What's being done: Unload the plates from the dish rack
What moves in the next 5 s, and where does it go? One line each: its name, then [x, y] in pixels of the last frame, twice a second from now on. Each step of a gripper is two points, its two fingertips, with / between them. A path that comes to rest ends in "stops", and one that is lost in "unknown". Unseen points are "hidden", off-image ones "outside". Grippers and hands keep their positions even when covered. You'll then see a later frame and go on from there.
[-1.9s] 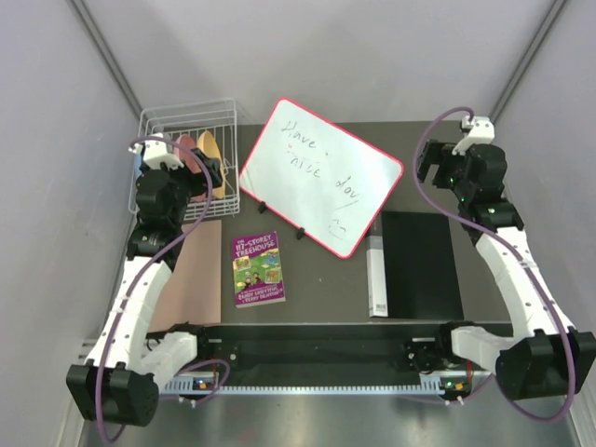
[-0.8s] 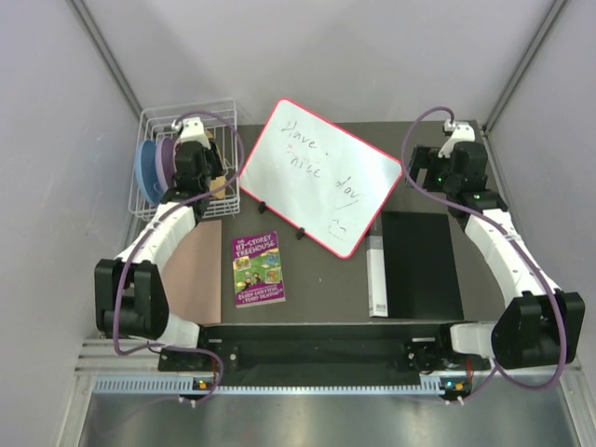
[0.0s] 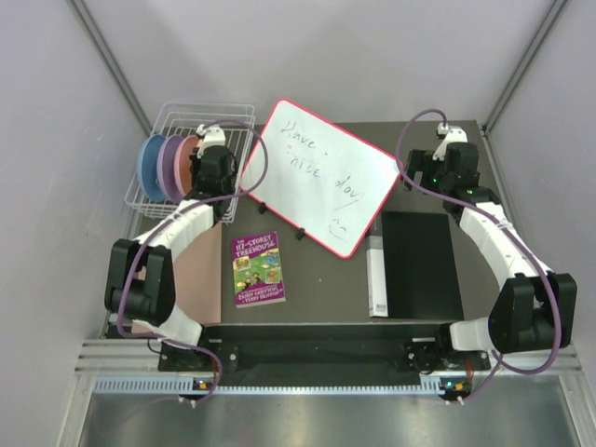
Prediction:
yellow plate: [205, 163] [194, 142] [209, 124] [271, 133] [314, 152] [338, 160] [419, 131] [451, 150] [439, 165] [438, 173] [438, 175]
robot's left gripper: [194, 168]/[196, 168] [188, 163]/[189, 163] [189, 143]/[190, 143] [244, 144]/[245, 144] [289, 161]/[290, 160] [304, 168]/[305, 168] [261, 160]/[290, 155] [195, 164]/[230, 153] [177, 173]/[210, 160] [176, 178]/[207, 165] [172, 181]/[203, 168]
robot's right gripper: [403, 177]/[435, 179] [404, 177]/[436, 179] [401, 177]/[433, 178] [386, 162]/[413, 159] [360, 170]/[380, 165] [364, 169]/[365, 169] [439, 150]/[440, 150] [477, 169]/[478, 169] [456, 181]/[458, 183] [452, 183]/[463, 194] [471, 165]/[489, 176]

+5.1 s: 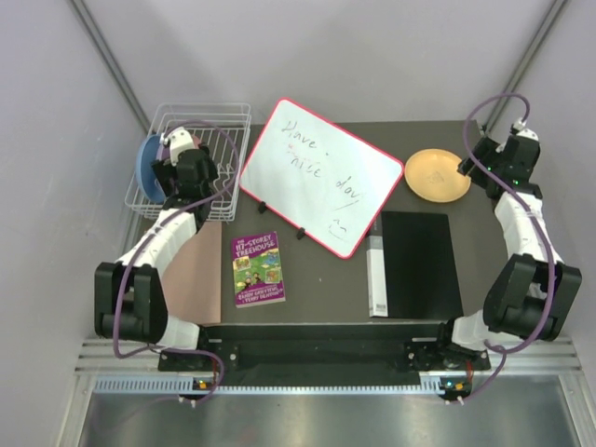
pink plate: [191, 169] [191, 169] [193, 166] [190, 159] [193, 141] [270, 138] [316, 159] [320, 159] [328, 164] [417, 143] [441, 155]
robot's left gripper: [168, 177]/[199, 165] [175, 175]/[192, 168] [177, 177]/[178, 176] [178, 174]/[179, 173] [182, 163]/[184, 163] [241, 152]/[243, 152] [290, 173]/[292, 172] [293, 175]/[295, 175] [292, 180]/[298, 177] [257, 172]/[287, 167] [215, 176]/[249, 168]
robot's right gripper: [462, 165]/[481, 176] [451, 173]/[470, 183] [449, 175]/[469, 184] [446, 177]/[466, 186] [447, 174]/[468, 184] [390, 159]/[411, 160] [347, 169]/[365, 169] [350, 172]/[362, 172] [355, 170]/[356, 170] [436, 149]/[437, 149] [468, 173]/[468, 173]

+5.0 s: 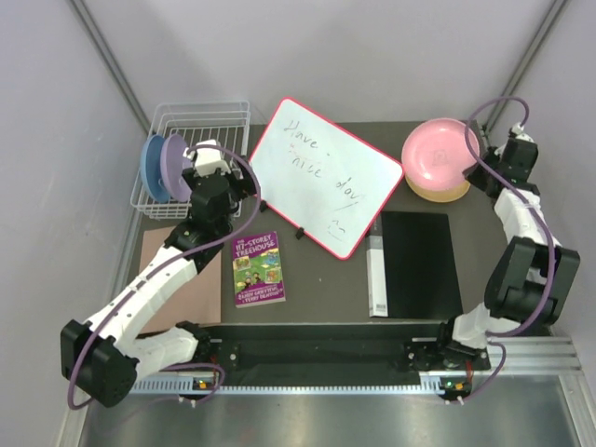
pink plate: [441, 155] [441, 165] [440, 168] [437, 173] stops
purple plate: [177, 168] [177, 168] [177, 168] [177, 168] hidden [176, 167] [173, 162] [167, 156] [177, 145] [254, 146] [309, 150]
robot's left gripper: [215, 176]/[249, 168] [210, 177]/[244, 168] [209, 176]/[244, 168] [187, 178]/[221, 169] [150, 176]/[180, 163] [163, 178]/[171, 175] [159, 181]/[160, 181] [158, 182]/[158, 182] [163, 165]/[163, 165] [215, 146]/[216, 146] [281, 171]/[281, 170]
robot's right gripper: [468, 173]/[468, 173] [464, 183]/[465, 184] [459, 177]/[467, 184] [467, 168]/[485, 182] [455, 159]/[477, 170] [447, 165]/[468, 175] [443, 166]/[464, 176] [441, 169]/[462, 179] [442, 167]/[464, 177] [406, 154]/[428, 157] [357, 165]/[376, 165]

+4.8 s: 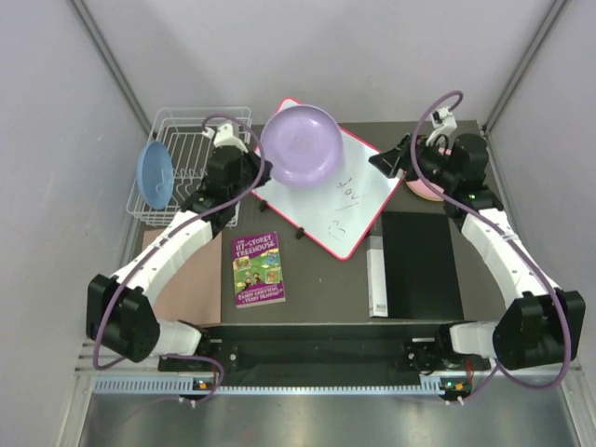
purple plate: [302, 146] [320, 156] [338, 156] [424, 127] [454, 155] [448, 164] [443, 169] [439, 172] stops
robot's left gripper: [269, 164]/[269, 164] [289, 173]/[289, 173] [290, 173]/[298, 171] [249, 157]/[278, 151] [210, 164]/[243, 154] [208, 165]/[242, 156] [214, 170]/[247, 162] [218, 173]/[251, 165] [210, 172]/[243, 166] [172, 170]/[206, 162] [147, 176]/[179, 164]
robot's right gripper: [370, 158]/[389, 157] [347, 169]/[364, 168] [360, 166]/[360, 166] [439, 141]/[439, 142] [478, 176]/[479, 176] [470, 179]/[471, 180] [460, 178]/[468, 186] [472, 159]/[490, 171] [458, 154]/[481, 165] [454, 150]/[477, 160] [447, 149]/[469, 157]

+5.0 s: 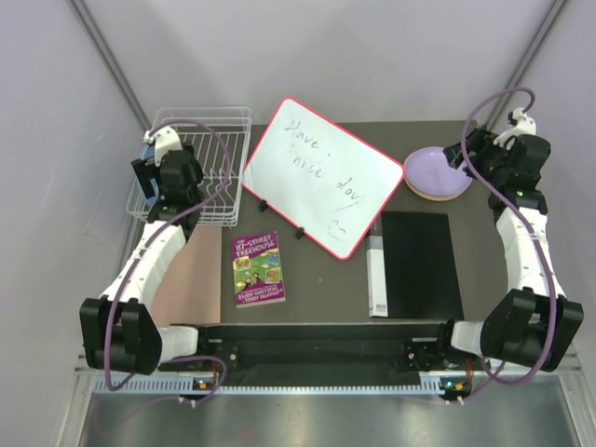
blue plate: [155, 175] [155, 175] [156, 174] [156, 171] [149, 169] [146, 161] [173, 144] [245, 140] [292, 154] [331, 159] [402, 125]
robot's left gripper: [147, 176]/[179, 164] [125, 186]/[155, 171] [131, 192]/[153, 182] [141, 190]/[143, 189] [139, 192]/[140, 191] [136, 186]/[137, 186] [145, 173]/[146, 172] [225, 163]/[226, 163] [282, 180]/[282, 180] [289, 176]/[290, 176] [261, 166]/[291, 162]
robot's right gripper: [447, 149]/[469, 157] [442, 150]/[464, 157] [436, 150]/[457, 157] [435, 152]/[455, 159] [434, 153]/[455, 159] [434, 153]/[455, 159] [435, 152]/[457, 159] [383, 146]/[402, 145] [349, 160]/[368, 157] [354, 163]/[355, 163] [421, 138]/[422, 138]

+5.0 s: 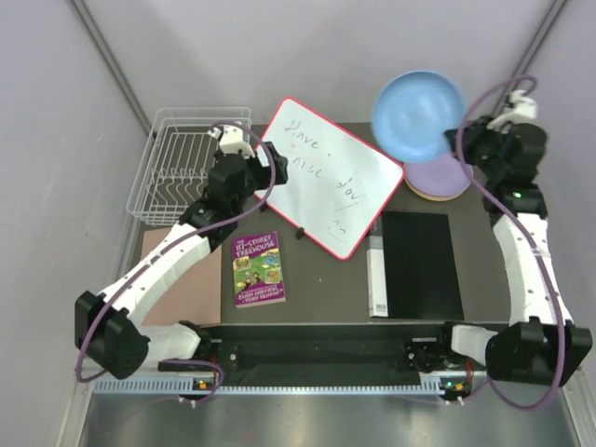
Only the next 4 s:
blue plate: [420, 116] [451, 138] [459, 146] [442, 152] [438, 162] [441, 169] stops
robot's left gripper: [254, 164]/[285, 159] [232, 167]/[266, 162] [234, 171]/[268, 166] [237, 172]/[270, 168] [237, 173]/[270, 168] [240, 177]/[273, 174] [250, 213]/[281, 215] [253, 237]/[282, 244] [254, 233]/[282, 243]
robot's right gripper: [447, 132]/[448, 132] [494, 159]/[495, 160] [479, 164]/[480, 165] [455, 171]/[456, 171] [455, 173]/[463, 180] [458, 156]/[479, 168] [413, 177]/[441, 180] [393, 226]/[425, 225] [403, 221]/[437, 223]

